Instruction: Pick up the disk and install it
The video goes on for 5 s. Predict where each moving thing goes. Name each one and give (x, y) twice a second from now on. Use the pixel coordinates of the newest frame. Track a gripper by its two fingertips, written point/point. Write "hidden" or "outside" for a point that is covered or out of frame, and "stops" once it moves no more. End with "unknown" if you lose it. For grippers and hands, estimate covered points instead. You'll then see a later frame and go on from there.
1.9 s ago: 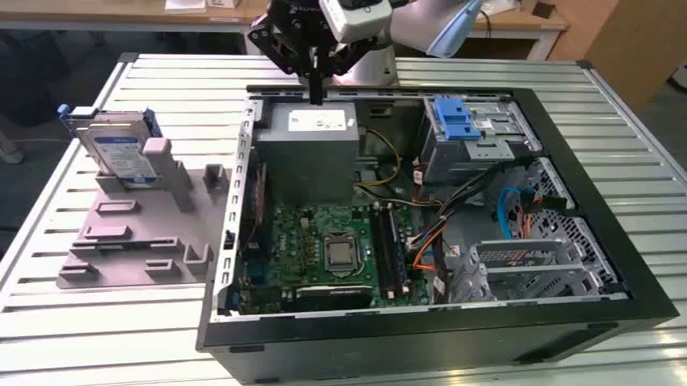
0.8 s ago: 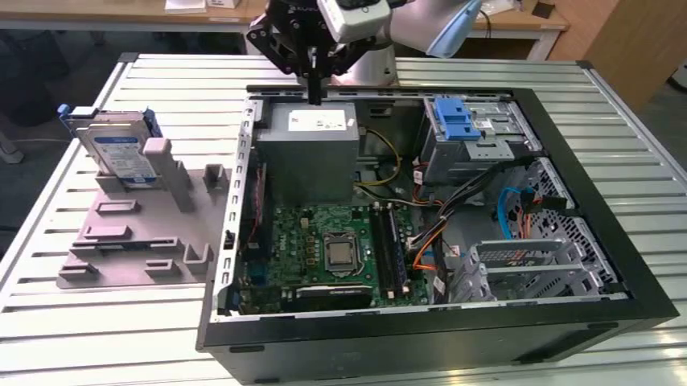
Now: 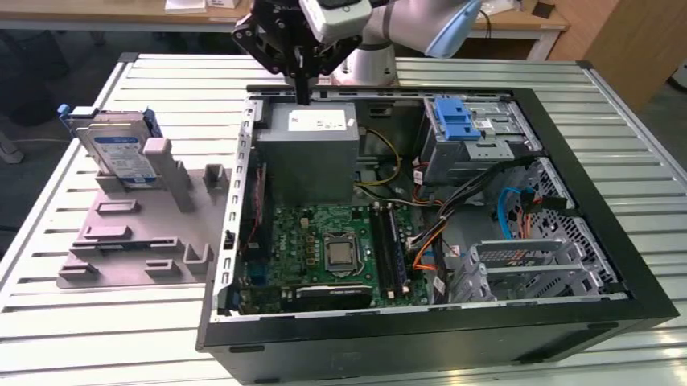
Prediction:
gripper: (307, 103)/(307, 103) (298, 102)/(298, 102) (289, 102)/(288, 102) (281, 102)/(281, 102) (273, 102)/(273, 102) (267, 102)/(266, 102) (260, 102)/(259, 102) (251, 103)/(251, 102) (242, 102)/(242, 102) (232, 102)/(232, 102) (223, 101)/(223, 101)

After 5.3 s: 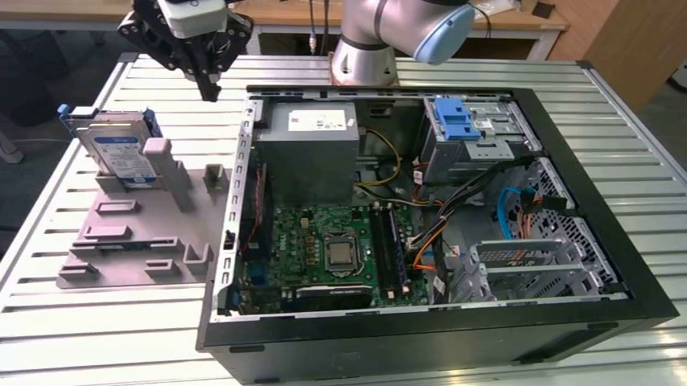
gripper: (218, 101)/(218, 101) (210, 101)/(209, 101) (201, 100)/(200, 100) (191, 99)/(190, 99) (179, 99)/(179, 99) (170, 99)/(169, 99) (161, 98)/(161, 98) (153, 97)/(153, 97) (147, 97)/(146, 97) (139, 97)/(139, 96) (131, 96)/(130, 96)

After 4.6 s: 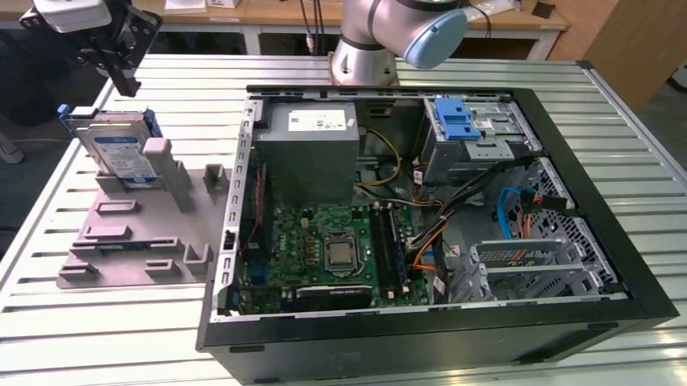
gripper: (137, 96)/(137, 96) (129, 96)/(129, 96) (119, 96)/(118, 96) (108, 96)/(108, 96) (99, 95)/(98, 95) (90, 94)/(90, 94) (81, 93)/(81, 92) (75, 92)/(74, 92) stops

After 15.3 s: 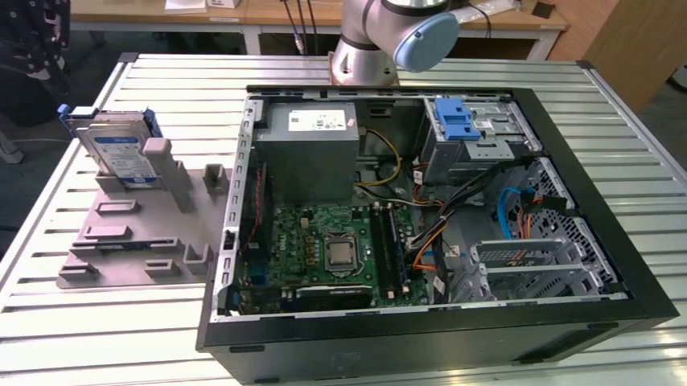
gripper: (67, 96)/(67, 96) (67, 96)/(67, 96) (71, 97)/(71, 97) (72, 97)/(72, 98) (74, 95)/(70, 100) (80, 92)/(68, 106) (84, 88)/(67, 111) (87, 91)/(70, 115) (88, 94)/(71, 118) stops

